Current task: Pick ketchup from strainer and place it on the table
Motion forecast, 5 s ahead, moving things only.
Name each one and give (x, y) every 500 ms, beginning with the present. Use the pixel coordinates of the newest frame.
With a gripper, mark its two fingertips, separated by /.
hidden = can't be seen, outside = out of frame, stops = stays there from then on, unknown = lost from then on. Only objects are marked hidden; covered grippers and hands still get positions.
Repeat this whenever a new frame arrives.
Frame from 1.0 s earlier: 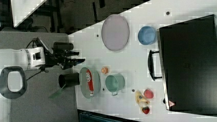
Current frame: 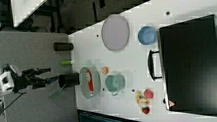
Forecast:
red ketchup bottle: (90, 82) (90, 82) (90, 82) (90, 82) (90, 82) (90, 82) (90, 82) (81, 82) (78, 78) (78, 72) (80, 66)
black robot gripper: (51, 70)/(59, 78) (55, 80)/(62, 83) (62, 86)/(67, 85) (75, 84)/(77, 84) (88, 82)/(88, 82) (91, 81)/(89, 81) (92, 81)/(90, 80) (84, 81)/(82, 81) (82, 77)/(79, 77) (82, 70)/(80, 70) (85, 64)/(83, 64)

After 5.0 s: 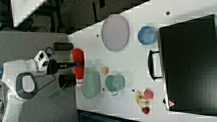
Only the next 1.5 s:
red ketchup bottle: (78, 66) (102, 65) (116, 69) (122, 72)
black robot gripper: (83, 64)/(81, 64) (108, 64)/(105, 65) (122, 68)/(118, 68) (129, 71)/(125, 71)

